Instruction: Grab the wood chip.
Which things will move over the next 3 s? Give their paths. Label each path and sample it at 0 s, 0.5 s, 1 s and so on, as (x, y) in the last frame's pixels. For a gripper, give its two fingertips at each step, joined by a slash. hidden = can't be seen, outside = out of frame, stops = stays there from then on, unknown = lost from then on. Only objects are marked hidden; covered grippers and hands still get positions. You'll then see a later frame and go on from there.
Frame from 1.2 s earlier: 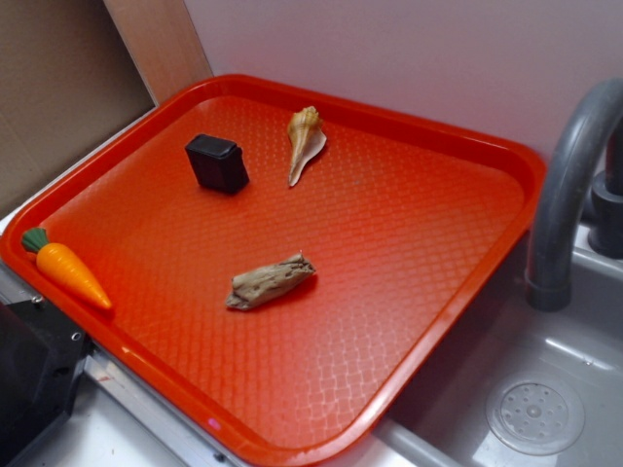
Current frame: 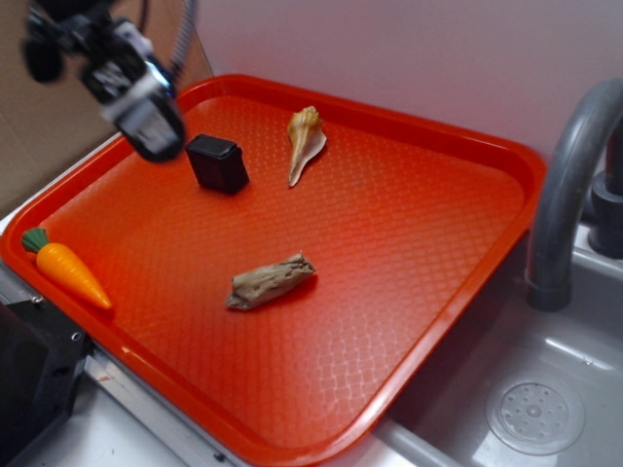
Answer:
brown wood chip: (270, 282) (270, 282) (269, 282) (266, 281) (263, 280) (239, 253) (204, 66)
robot's right gripper: (184, 109)/(191, 142) (250, 208)/(267, 264) (266, 257)/(284, 310) (278, 267)/(296, 316) (281, 278)/(291, 308) (263, 241)/(281, 267) (203, 52)/(237, 61)

